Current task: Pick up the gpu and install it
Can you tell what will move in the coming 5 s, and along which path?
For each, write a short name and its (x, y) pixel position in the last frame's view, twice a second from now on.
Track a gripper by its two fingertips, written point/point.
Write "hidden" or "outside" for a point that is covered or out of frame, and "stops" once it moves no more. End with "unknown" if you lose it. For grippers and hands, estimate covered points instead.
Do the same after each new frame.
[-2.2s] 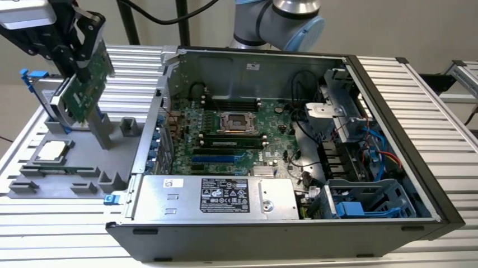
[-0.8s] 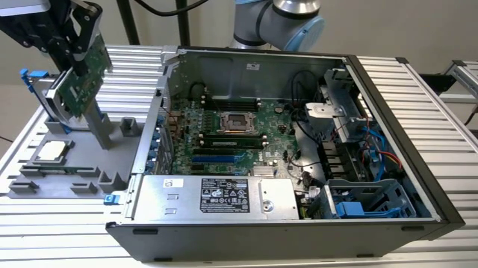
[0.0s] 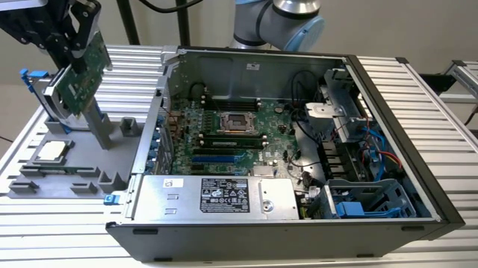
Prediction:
green graphics card: (77, 77) (76, 76) (75, 75) (75, 74) (74, 72) (73, 69) (71, 67) (70, 64) (68, 62) (67, 60) (66, 58)
gripper: (73, 68)/(73, 68) (72, 67)/(72, 67) (71, 66)/(71, 66) (71, 65)/(71, 65) (70, 63)/(70, 63) (69, 60)/(69, 60) (67, 57)/(67, 57) (66, 54)/(66, 54) (64, 51)/(64, 51) (63, 49)/(63, 49) (62, 47)/(62, 47)

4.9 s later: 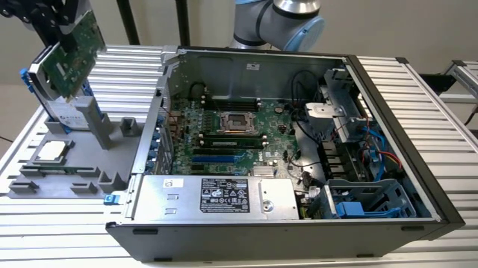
green graphics card: (66, 58) (66, 57) (66, 57) (70, 56) (77, 56) (86, 56) (95, 57) (104, 58) (113, 59) (122, 60) (130, 61)
gripper: (63, 47)/(63, 47) (62, 45)/(62, 45) (62, 45)/(62, 45) (65, 45)/(65, 45) (74, 45)/(74, 45) (84, 46)/(84, 46) (94, 46)/(94, 46) (103, 47)/(103, 47) (112, 47)/(112, 47) (122, 47)/(122, 47) (130, 48)/(130, 48)

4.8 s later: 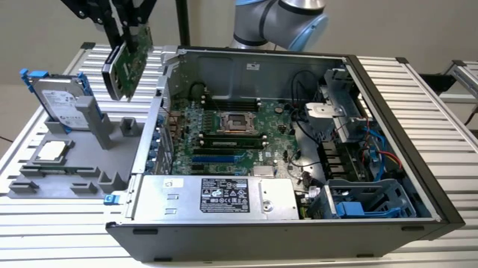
green graphics card: (127, 60) (135, 61) (142, 61) (150, 62) (158, 62) (164, 63) (170, 63) (177, 65) (183, 65) (190, 65) (195, 65)
gripper: (127, 47)/(127, 47) (136, 48)/(136, 48) (144, 48)/(144, 48) (152, 48)/(152, 48) (160, 49)/(160, 49) (167, 49)/(167, 49) (174, 49)/(174, 49) (180, 50)/(180, 50) (186, 50)/(186, 50) (192, 50)/(192, 50) (198, 51)/(198, 51)

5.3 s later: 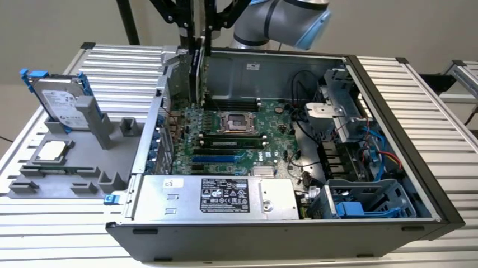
green graphics card: (199, 65) (204, 67) (209, 67) (214, 67) (217, 67) (221, 67) (224, 68) (226, 68) stops
gripper: (202, 51)/(202, 51) (207, 51)/(207, 51) (212, 52)/(212, 52) (217, 52)/(217, 52) (221, 52)/(221, 52) (225, 53)/(225, 53) (227, 53)/(227, 53) stops

